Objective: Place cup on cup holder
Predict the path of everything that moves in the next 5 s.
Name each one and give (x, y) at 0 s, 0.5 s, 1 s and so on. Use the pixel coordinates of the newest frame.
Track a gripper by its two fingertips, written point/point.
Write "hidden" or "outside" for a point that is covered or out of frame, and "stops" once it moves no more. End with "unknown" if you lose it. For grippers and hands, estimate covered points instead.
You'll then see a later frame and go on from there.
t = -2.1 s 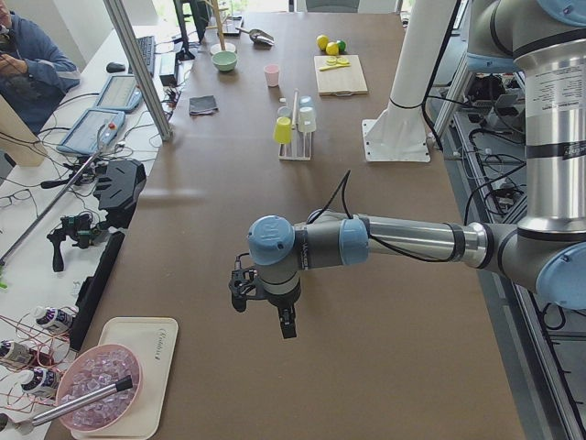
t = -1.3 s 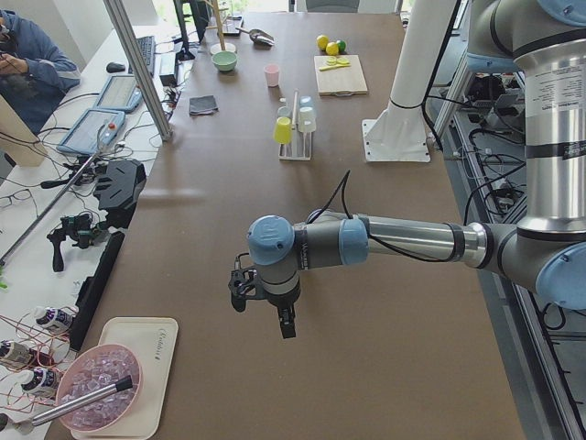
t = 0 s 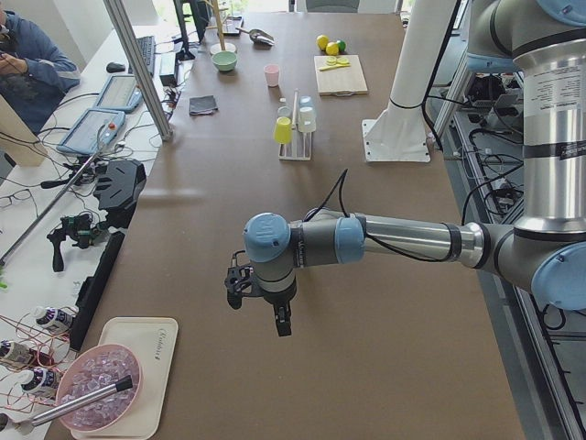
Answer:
robot's left gripper: (286, 330)/(283, 295) (263, 321)/(263, 288) (239, 289)/(243, 260) (241, 258)/(249, 233) (251, 254)/(260, 232) (256, 246)/(267, 226) (261, 251)/(276, 232) (265, 248)/(283, 233) (272, 246)/(292, 232) (275, 249)/(294, 234) (275, 254)/(294, 238)
robot's right gripper: (292, 6)/outside (292, 5)/outside (292, 5)/outside (284, 10)/(285, 2) (272, 28)/(271, 20) (259, 42)/(258, 33) (252, 55)/(253, 46) (251, 67)/(251, 57) (249, 71)/(247, 62) (248, 74)/(247, 67) (251, 77)/(251, 70)

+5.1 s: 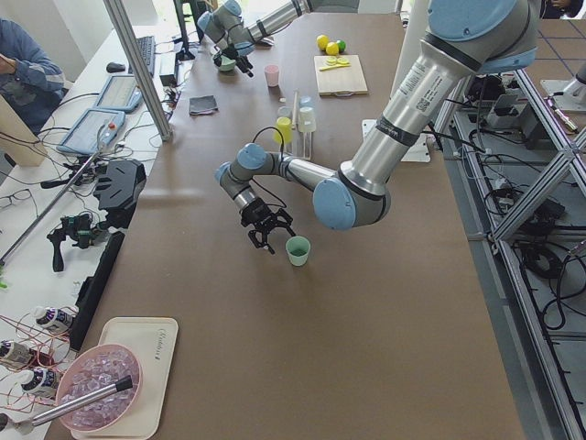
light green cup: (298, 250) (298, 250) (298, 250) (298, 250) (298, 250) (298, 250) (296, 250) (294, 249) (285, 230) (274, 203) (271, 177)
robot's left gripper: (276, 254)/(295, 238) (281, 255)/(299, 239) (286, 256)/(304, 240) (286, 258)/(305, 242) (287, 259)/(306, 243) (289, 260)/(307, 244) (293, 259)/(307, 247) (290, 257)/(303, 245) (276, 245)/(289, 233) (266, 212)/(279, 203) (263, 181)/(275, 171)
robot's right gripper: (252, 78)/(251, 70) (256, 84)/(254, 76) (259, 86)/(256, 77) (264, 85)/(260, 76) (267, 84)/(263, 75) (269, 83)/(264, 74) (270, 83)/(264, 74) (272, 85)/(266, 76) stops

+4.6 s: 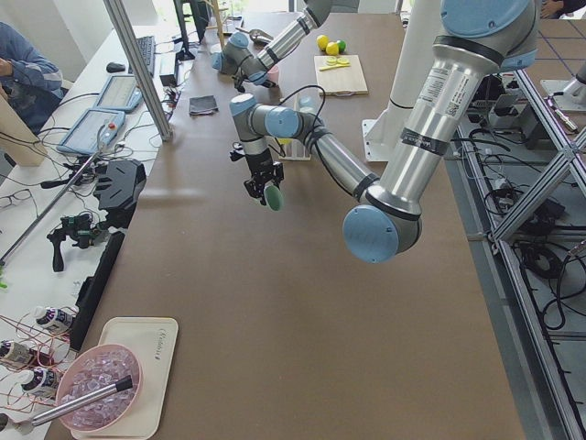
light green cup: (271, 196) (271, 169) (276, 145) (283, 121) (300, 113) (313, 108) (310, 108) (307, 107) (307, 115) (307, 123) (307, 130)
pink cup: (272, 75) (272, 75) (272, 75) (272, 75) (268, 70) (263, 64) (256, 55) (248, 46) (248, 48) (248, 51) (247, 53)
robot's left gripper: (264, 203)/(277, 194) (265, 175)/(277, 165) (271, 155)/(284, 146) (278, 135)/(291, 126) (296, 120)/(307, 112) (310, 121)/(321, 113) (307, 120)/(316, 112) (302, 118)/(311, 110) (300, 118)/(309, 111) (300, 120)/(309, 112) (300, 123)/(312, 112)
robot's right gripper: (275, 86)/(269, 77) (275, 86)/(269, 77) (275, 86)/(269, 77) (275, 85)/(270, 78) (274, 84)/(269, 77) (266, 74)/(262, 67) (254, 63)/(250, 58) (249, 59)/(245, 53) (245, 53)/(240, 48) (243, 60)/(239, 55) (245, 62)/(239, 58)

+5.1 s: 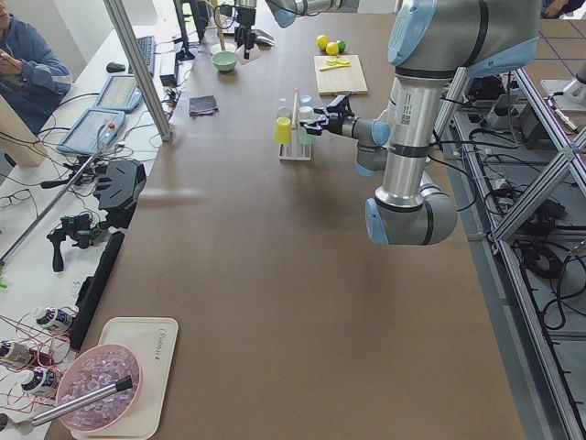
pink cup: (247, 53) (246, 54) (246, 55) (249, 60) (253, 64) (259, 63) (267, 67) (274, 75) (275, 81) (277, 86) (279, 91)
robot's left gripper: (300, 124)/(313, 112) (301, 118)/(314, 105) (296, 92)/(312, 79) (282, 91)/(299, 81) (261, 126)/(277, 113) (241, 202)/(250, 181) (245, 278)/(245, 250) (258, 316)/(259, 283) (280, 335)/(279, 301) (284, 342)/(282, 307) (285, 342)/(282, 307)
robot's right gripper: (245, 61)/(239, 58) (244, 61)/(235, 58) (245, 62)/(234, 59) (247, 65)/(235, 62) (252, 71)/(240, 68) (259, 64)/(247, 64) (269, 70)/(255, 70) (276, 75)/(262, 76) (278, 76)/(264, 77) (276, 85)/(262, 86) (281, 89)/(267, 91)

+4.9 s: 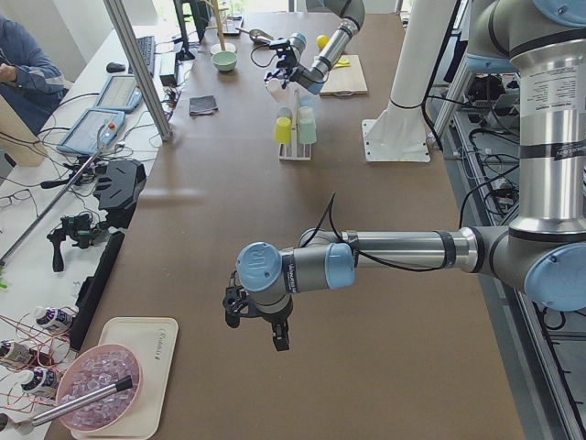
pink cup: (278, 91) (280, 92) (282, 93) (284, 93) (284, 93) (285, 96) (285, 100) stops
robot's right gripper: (280, 89)/(266, 90) (284, 91)/(270, 93) (285, 92)/(271, 94) (286, 92)/(272, 94) (286, 91)/(272, 93) (287, 93)/(273, 94) (286, 95)/(273, 96) (287, 92)/(269, 94) (278, 81)/(259, 82) (244, 70)/(229, 67) (234, 78)/(227, 70)

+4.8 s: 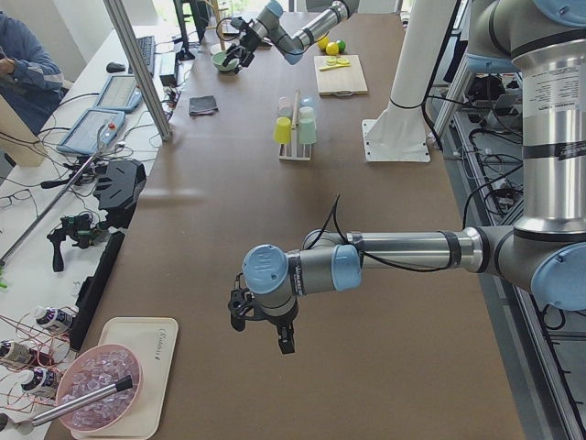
robot's right gripper: (232, 74)/(222, 68) (244, 80)/(239, 70) (269, 69)/(267, 59) (280, 44)/(281, 33) (291, 26)/(290, 16) (294, 22)/(294, 14) (294, 16)/(295, 9) (294, 10)/(295, 4) stops

